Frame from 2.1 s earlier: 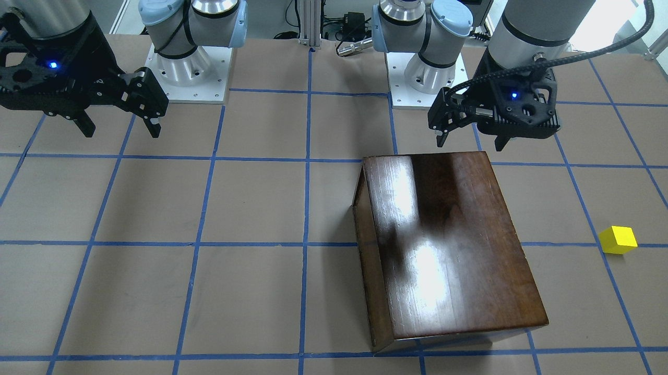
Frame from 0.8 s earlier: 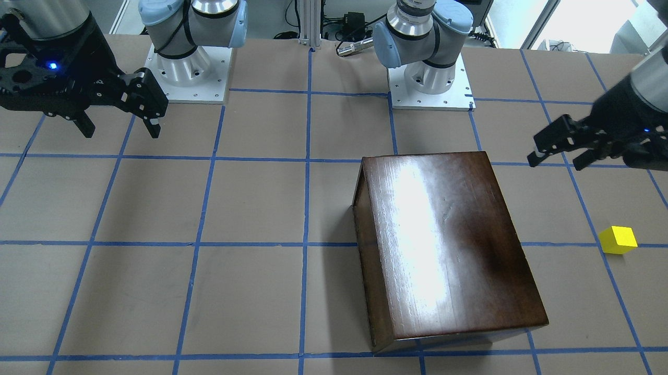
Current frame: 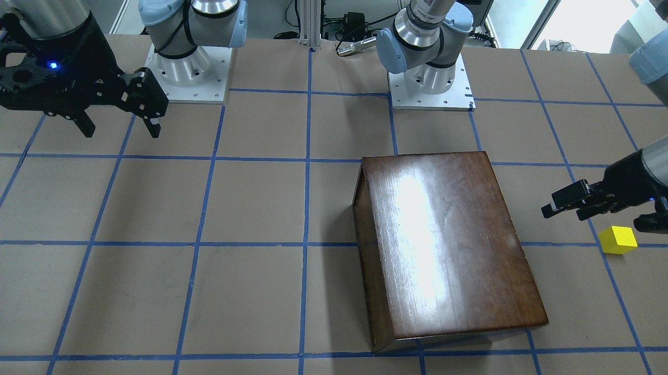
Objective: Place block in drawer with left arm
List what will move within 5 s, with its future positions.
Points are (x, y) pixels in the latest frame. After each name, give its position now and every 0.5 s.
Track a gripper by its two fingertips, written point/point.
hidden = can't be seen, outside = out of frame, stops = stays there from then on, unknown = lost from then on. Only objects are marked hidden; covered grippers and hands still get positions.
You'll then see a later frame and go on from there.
wooden drawer: hidden hidden hidden hidden hidden hidden hidden hidden (453, 242) (458, 241) (467, 241)
robot's left gripper: (575, 216)/(543, 214) (554, 226)/(524, 224) (544, 231)/(514, 229) (539, 236)/(509, 232) (536, 238)/(506, 235) (536, 240)/(506, 236) (535, 240)/(505, 236) (533, 244)/(504, 240) (534, 244)/(504, 241) (542, 243)/(511, 240) (552, 241)/(521, 239)

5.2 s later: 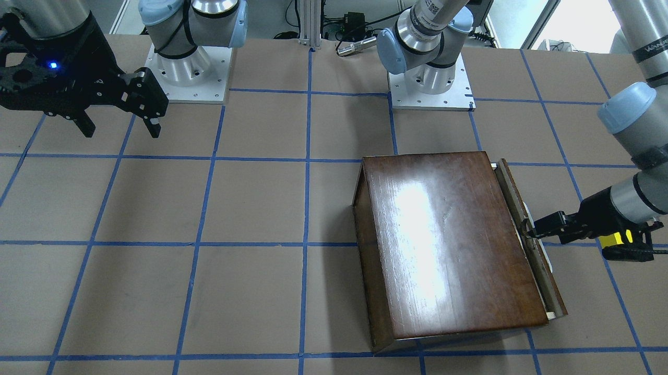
wooden drawer: (470, 241) (478, 240) (486, 240) (494, 239) (502, 239) (510, 239) stops
robot's left gripper: (557, 240)/(527, 238) (569, 238)/(539, 237) (574, 237)/(545, 236) (577, 236)/(549, 235) (586, 235)/(557, 234) (598, 230)/(569, 231) (605, 231)/(575, 232) (621, 229)/(589, 228) (654, 224)/(615, 211) (666, 232)/(629, 206) (658, 240)/(632, 207)

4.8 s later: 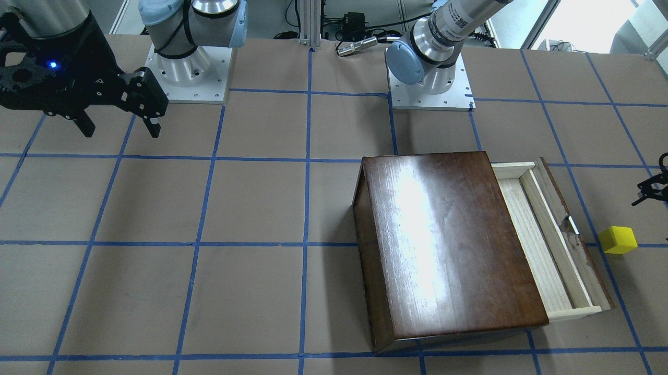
yellow block: (618, 240) (618, 240) (618, 240) (618, 240) (617, 240) (616, 240) (616, 239) (624, 234) (635, 227) (650, 207) (633, 194)
robot's left gripper: (665, 237)/(634, 206) (646, 242)/(624, 210) (632, 245)/(616, 214) (627, 249)/(612, 217) (623, 253)/(609, 222) (619, 257)/(606, 228) (615, 253)/(607, 235) (618, 252)/(610, 234) (635, 243)/(626, 224) (649, 223)/(638, 203) (634, 212)/(623, 189)

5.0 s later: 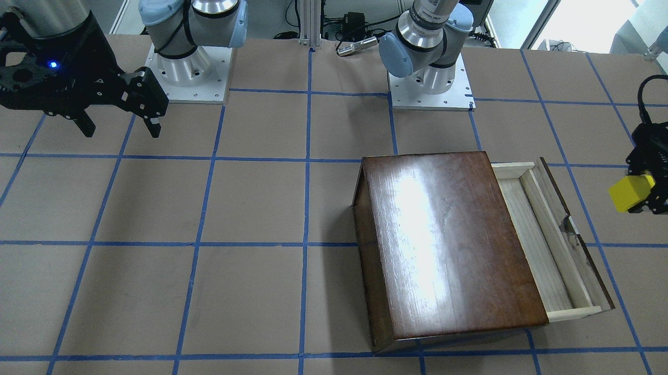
yellow block: (631, 193) (588, 202) (553, 210) (540, 217) (535, 221) (531, 226) stops
robot's left gripper: (630, 212)/(619, 189) (583, 221)/(573, 197) (554, 227)/(546, 203) (537, 233)/(530, 210) (528, 235)/(522, 212) (526, 240)/(518, 217) (533, 248)/(519, 210) (546, 242)/(529, 202) (538, 216)/(510, 177) (512, 183)/(472, 149) (508, 171)/(459, 146)

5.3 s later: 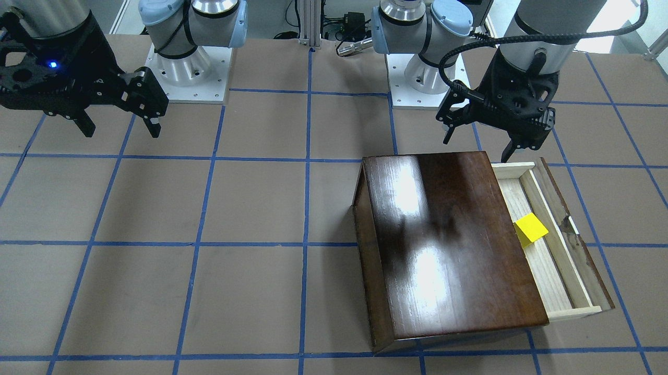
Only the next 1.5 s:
robot's left gripper: (499, 159)/(447, 142) (477, 144)/(425, 140) stops

